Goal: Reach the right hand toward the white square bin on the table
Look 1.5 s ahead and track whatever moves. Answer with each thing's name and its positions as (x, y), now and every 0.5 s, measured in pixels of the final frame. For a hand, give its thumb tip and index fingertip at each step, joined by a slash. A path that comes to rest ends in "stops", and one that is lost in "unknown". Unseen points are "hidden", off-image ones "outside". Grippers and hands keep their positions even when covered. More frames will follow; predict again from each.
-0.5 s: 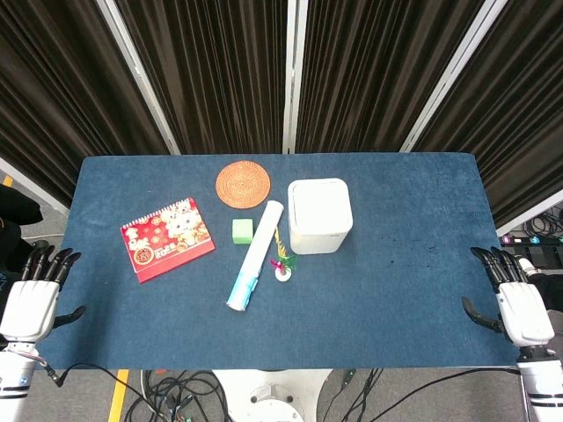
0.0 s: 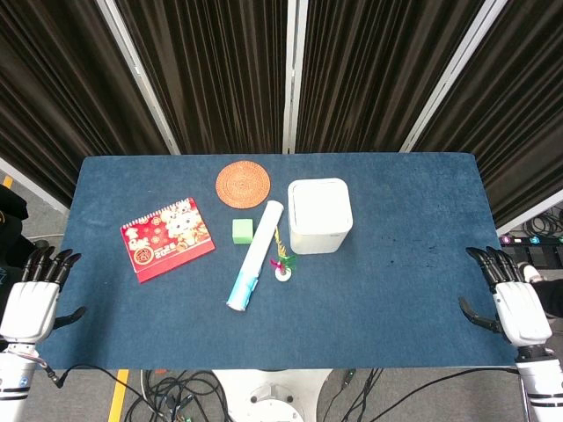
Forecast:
right hand: (460, 299)/(467, 249) (409, 274)/(398, 226) (357, 253)/(341, 219) (346, 245)/(325, 211)

